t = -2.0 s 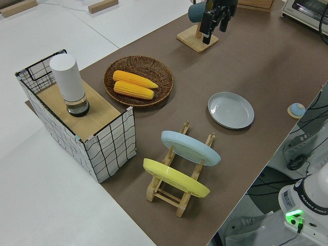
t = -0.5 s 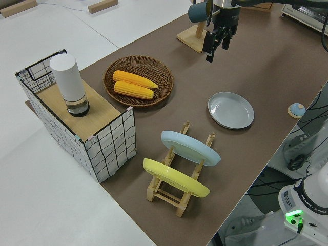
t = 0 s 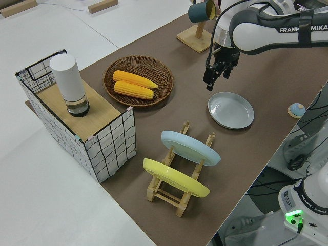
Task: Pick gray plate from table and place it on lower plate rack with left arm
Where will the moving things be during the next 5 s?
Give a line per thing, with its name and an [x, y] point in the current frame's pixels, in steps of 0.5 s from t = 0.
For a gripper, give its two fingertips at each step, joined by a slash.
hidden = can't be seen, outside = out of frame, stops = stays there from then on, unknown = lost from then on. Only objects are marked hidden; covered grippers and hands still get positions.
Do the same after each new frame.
gray plate: [231, 110] [231, 110] [231, 110] [231, 110] [231, 110] [232, 109] [232, 109] [232, 108] [231, 108] [232, 106] [235, 101]
black robot gripper: [210, 90]/[226, 78] [211, 99]/[228, 86] [213, 108]/[229, 95] [212, 116]/[228, 103] [212, 120]/[225, 109] [214, 121]/[223, 113] [216, 121]/[220, 117] [216, 121]/[219, 118] [217, 120]/[219, 118] [218, 117]/[221, 114] [222, 109]/[224, 106]

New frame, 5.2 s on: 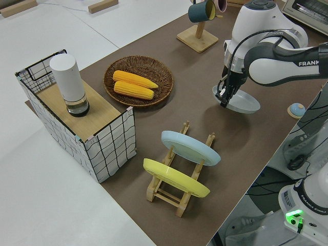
gray plate: [236, 99] [241, 89] [241, 87] [240, 86] [235, 90] [227, 96] [222, 104] [218, 113] [215, 120] [212, 125] [210, 126]
black robot gripper: [223, 107]/[225, 104] [228, 97]/[230, 94] [233, 88]/[234, 85] [237, 79]/[238, 77] [234, 80]/[236, 78] [228, 85]/[230, 83] [223, 93]/[225, 91] [220, 102]/[221, 100] [216, 110]/[218, 107] [213, 116]/[215, 113] [210, 117]/[212, 115]

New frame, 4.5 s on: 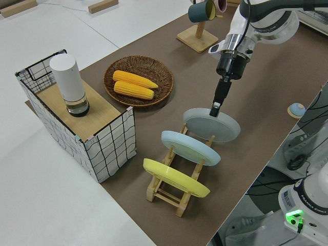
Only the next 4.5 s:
gray plate: [212, 125] [210, 126] [208, 127] [206, 127] [204, 126] stops
black robot gripper: [213, 116]/[215, 113] [210, 117]/[212, 115] [208, 119]/[209, 116] [205, 119]/[208, 115] [208, 105]/[212, 97] [211, 91]/[217, 79] [216, 76]/[223, 62] [223, 59]/[233, 46] [224, 51]/[236, 38] [220, 50]/[235, 36]

